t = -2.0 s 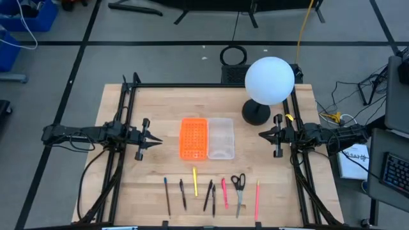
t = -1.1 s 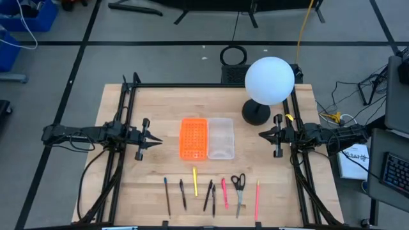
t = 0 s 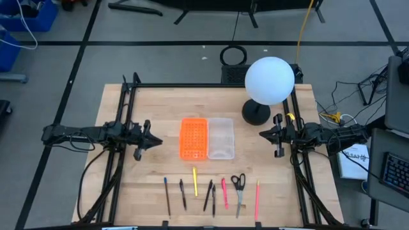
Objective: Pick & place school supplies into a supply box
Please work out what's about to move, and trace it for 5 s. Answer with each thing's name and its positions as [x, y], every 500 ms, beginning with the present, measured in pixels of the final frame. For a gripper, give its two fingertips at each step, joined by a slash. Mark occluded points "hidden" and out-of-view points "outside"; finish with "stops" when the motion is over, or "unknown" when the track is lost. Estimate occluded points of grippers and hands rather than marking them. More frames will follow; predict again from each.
robot's left gripper: [163, 142]/[162, 144] [166, 134]/[166, 135] [164, 138]/[166, 139] [159, 162]/[161, 163] [162, 168]/[163, 169] [171, 183]/[169, 184] [176, 184]/[174, 185] [170, 185]/[168, 186] [168, 182]/[166, 182] [168, 180]/[160, 182] [170, 182]/[161, 184]

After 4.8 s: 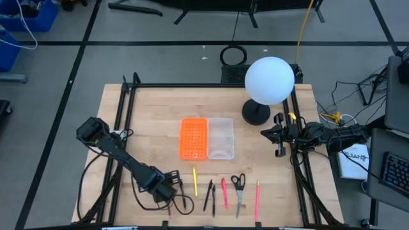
brown pencil with blue eraser: [167, 196] [167, 196] [167, 196] [167, 196] [167, 197] [169, 195] [178, 179] [198, 156] [214, 142] [219, 138] [219, 135]
robot's left gripper: [169, 181]/[160, 183] [169, 179]/[160, 181] [169, 181]/[161, 183] [166, 182]/[162, 184] [165, 183]/[163, 183] [168, 180]/[167, 180] [175, 162]/[174, 163] [199, 138]/[198, 139] [218, 125]/[217, 125] stops

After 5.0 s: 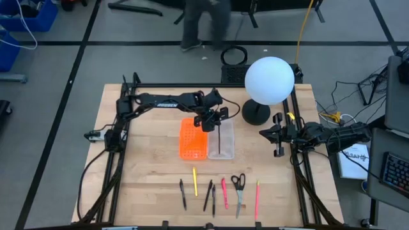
robot's left gripper: [220, 124]/[219, 124] [216, 124]/[215, 125] [214, 125]/[212, 125] [216, 121]/[213, 122] [194, 124]/[194, 124] [181, 142]/[181, 142] [166, 137]/[166, 137] [163, 139]/[163, 139] [164, 140]/[164, 140] [162, 137]/[162, 137] [161, 136]/[161, 136]
robot's right gripper: [258, 133]/[258, 133] [258, 133]/[258, 133] [258, 133]/[258, 133] [258, 133]/[258, 133] [258, 133]/[258, 133] [258, 132]/[258, 132] [258, 133]/[258, 133] [257, 134]/[257, 134] [257, 133]/[257, 133] [243, 148]/[243, 148] [240, 179]/[240, 179]

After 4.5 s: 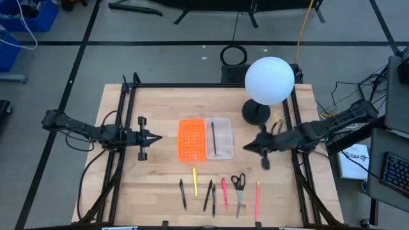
pink pencil with yellow eraser: [257, 201] [257, 201] [257, 201] [257, 201] [257, 201] [257, 201] [261, 199] [253, 184] [227, 152] [221, 136] [220, 135]
robot's right gripper: [243, 148]/[243, 148] [240, 179]/[240, 179] [259, 179]/[259, 179] [256, 180]/[263, 178] [255, 184]/[265, 182] [257, 185]/[262, 184] [259, 184]/[260, 184] [249, 170]/[250, 170] [223, 132]/[223, 132] [217, 117]/[218, 117] [217, 121]/[217, 121]

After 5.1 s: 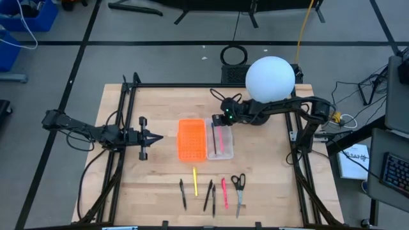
robot's left gripper: [163, 137]/[163, 137] [163, 137]/[163, 138] [163, 137]/[163, 138] [163, 137]/[163, 138] [163, 137]/[163, 137] [163, 135]/[163, 136] [164, 135]/[164, 135] [163, 129]/[163, 129] [162, 127]/[162, 127] [167, 138]/[167, 138] [188, 147]/[188, 147]
robot's right gripper: [216, 122]/[217, 122] [215, 122]/[218, 121] [213, 123]/[217, 122] [218, 122]/[222, 120] [219, 117]/[220, 116] [229, 125]/[229, 125] [233, 134]/[233, 134] [249, 132]/[249, 132] [252, 132]/[252, 132] [252, 139]/[252, 139] [252, 135]/[252, 135]

